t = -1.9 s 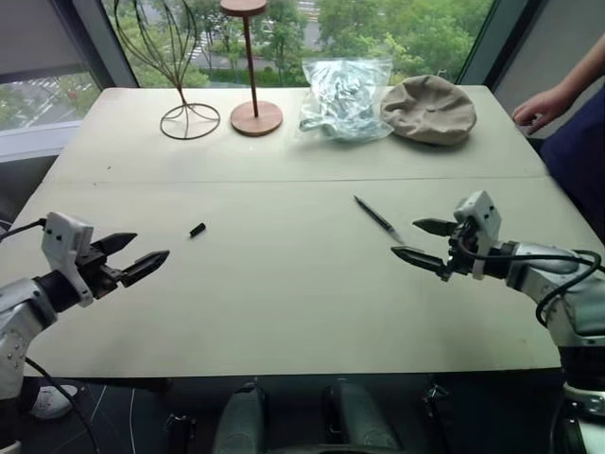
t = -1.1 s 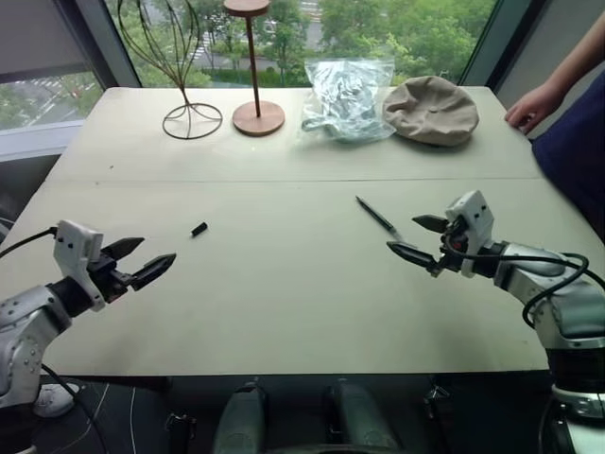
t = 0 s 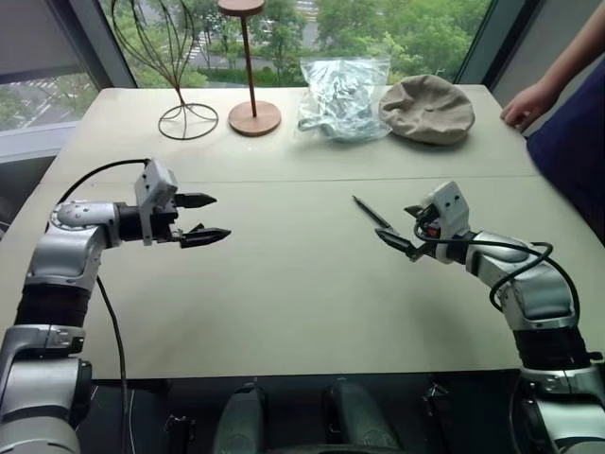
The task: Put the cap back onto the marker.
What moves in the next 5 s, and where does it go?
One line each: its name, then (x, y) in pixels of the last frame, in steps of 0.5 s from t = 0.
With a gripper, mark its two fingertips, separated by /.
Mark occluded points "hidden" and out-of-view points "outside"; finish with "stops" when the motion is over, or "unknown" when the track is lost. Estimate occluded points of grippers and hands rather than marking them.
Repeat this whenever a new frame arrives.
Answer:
black marker: (379, 219) (379, 219) (376, 219) (360, 205) (334, 207) (324, 219) (331, 223) (338, 226) (333, 225) (329, 226) (326, 227)
black marker cap: (198, 230) (198, 230) (198, 230) (198, 230) (198, 230) (199, 229) (206, 230) (236, 225) (262, 221) (267, 221) (273, 224)
left gripper: (217, 200)/(232, 232) (216, 207)/(233, 238) (216, 209)/(234, 239) (183, 215)/(208, 240) (170, 221)/(197, 241) (193, 223)/(207, 235) (211, 225)/(215, 231) (241, 220)/(243, 226) (267, 218)/(269, 225) (273, 218)/(274, 225) (279, 220)/(280, 227)
right gripper: (404, 208)/(374, 229) (387, 201)/(360, 220) (373, 203)/(359, 214) (350, 195)/(346, 201) (322, 199)/(319, 206) (313, 211)/(309, 218) (320, 215)/(316, 222) (325, 220)/(323, 227) (318, 221)/(317, 228) (314, 221)/(313, 229) (311, 223)/(309, 230)

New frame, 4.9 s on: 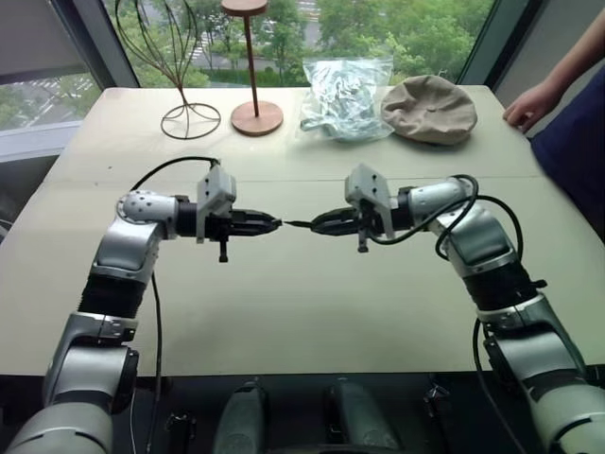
black marker: (326, 227) (323, 229) (317, 229) (314, 228) (312, 229) (311, 230) (309, 232) (307, 232) (308, 228) (308, 227) (313, 223)
left gripper: (278, 219)/(279, 227) (282, 222)/(284, 229) (280, 223)/(281, 230) (278, 222)/(279, 230) (276, 222)/(277, 230) (275, 225)/(276, 232) (273, 227)/(274, 235) (271, 228)/(272, 236) (272, 224)/(273, 231) (274, 223)/(275, 231) (282, 217)/(281, 246)
right gripper: (311, 222)/(310, 230) (309, 225)/(307, 232) (303, 224)/(301, 232) (300, 224)/(298, 231) (298, 224)/(297, 232) (296, 226)/(295, 234) (295, 228)/(293, 236) (292, 228)/(291, 236) (293, 224)/(292, 231) (293, 224)/(292, 231) (300, 219)/(299, 226)

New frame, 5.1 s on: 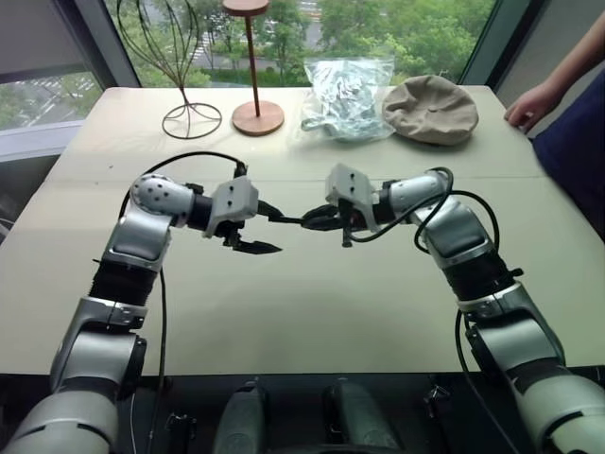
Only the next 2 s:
black marker: (315, 222) (381, 219) (409, 235) (427, 244) (429, 244)
black marker cap: (278, 219) (349, 207) (382, 214) (404, 218) (407, 218)
left gripper: (284, 216)/(283, 250) (285, 174)/(298, 218) (282, 206)/(294, 245) (275, 219)/(289, 255) (268, 209)/(285, 244)
right gripper: (302, 218)/(301, 225) (370, 212)/(367, 219) (400, 223)/(395, 229) (423, 223)/(407, 232) (430, 214)/(401, 227)

